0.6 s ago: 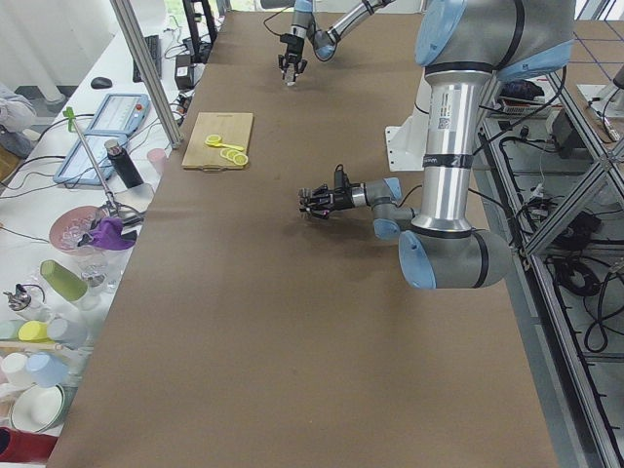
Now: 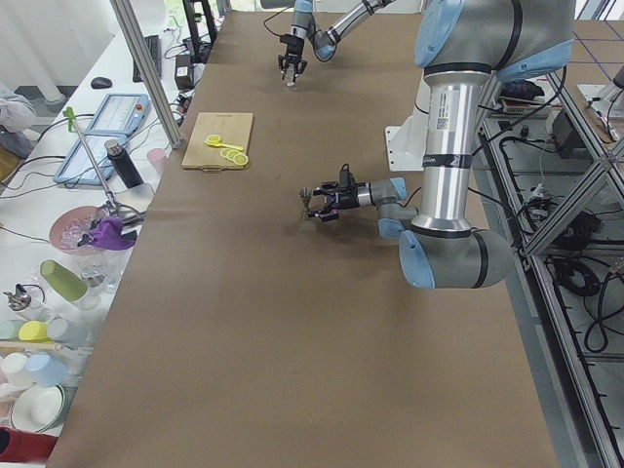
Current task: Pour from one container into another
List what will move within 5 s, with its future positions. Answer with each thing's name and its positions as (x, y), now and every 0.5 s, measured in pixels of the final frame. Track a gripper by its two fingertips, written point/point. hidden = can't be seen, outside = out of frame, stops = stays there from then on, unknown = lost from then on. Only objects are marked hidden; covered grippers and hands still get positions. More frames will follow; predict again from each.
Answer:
robot's left gripper: (307, 214)/(309, 195) (314, 211)/(317, 192) (315, 201)/(319, 182) (314, 186)/(319, 167) (292, 166)/(301, 150) (275, 149)/(285, 135) (260, 142)/(271, 129) (237, 177)/(249, 160) (231, 239)/(237, 214) (259, 303)/(259, 272) (287, 347)/(290, 312)
robot's right gripper: (294, 84)/(285, 82) (294, 85)/(285, 83) (295, 85)/(284, 82) (297, 84)/(282, 81) (294, 84)/(278, 80) (283, 78)/(266, 74) (259, 60)/(245, 53) (248, 41)/(237, 34) (254, 36)/(247, 29) (264, 27)/(260, 19) (276, 24)/(273, 16)

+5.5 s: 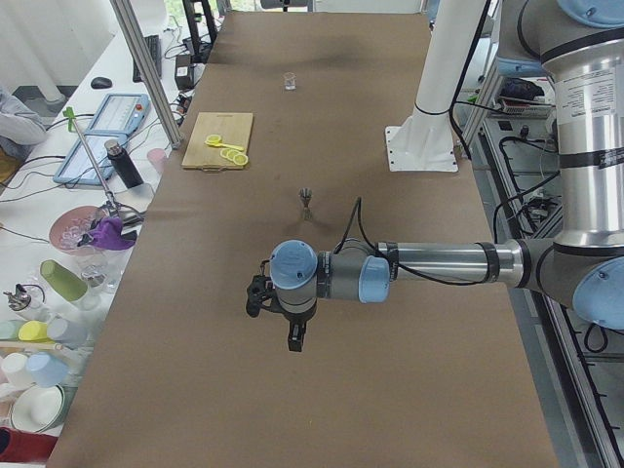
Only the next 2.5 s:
robot's left gripper: (298, 342)/(304, 307) (306, 344)/(311, 309) (309, 347)/(314, 312) (310, 351)/(315, 316) stops
robot's right gripper: (285, 15)/(282, 6) (305, 10)/(303, 0) (316, 13)/(313, 4) stops

